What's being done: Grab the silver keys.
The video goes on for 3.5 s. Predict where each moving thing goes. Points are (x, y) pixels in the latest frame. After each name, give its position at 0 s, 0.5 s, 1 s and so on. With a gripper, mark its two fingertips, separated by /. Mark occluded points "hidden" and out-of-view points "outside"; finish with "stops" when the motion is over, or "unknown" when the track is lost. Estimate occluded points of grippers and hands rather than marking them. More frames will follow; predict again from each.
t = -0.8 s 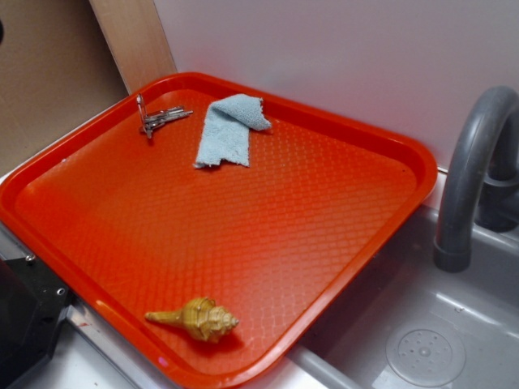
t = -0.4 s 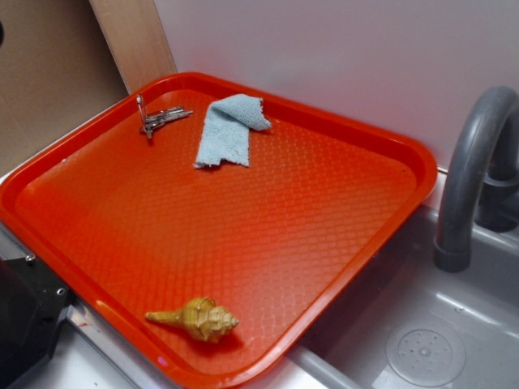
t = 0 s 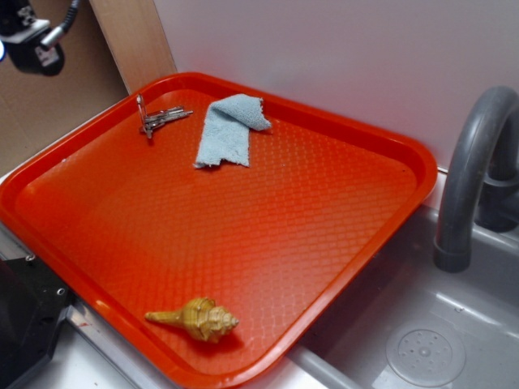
silver keys: (159, 118) (159, 118) (159, 118) (159, 118) (159, 118) (159, 118) (162, 117) (137, 99)
robot's right gripper: outside/(41, 69) (29, 62)/(83, 51) (71, 86)/(121, 74) (112, 110)/(161, 102) (125, 117)/(173, 113) (128, 122)/(160, 120) (134, 107)/(148, 108) (120, 47)/(129, 51)

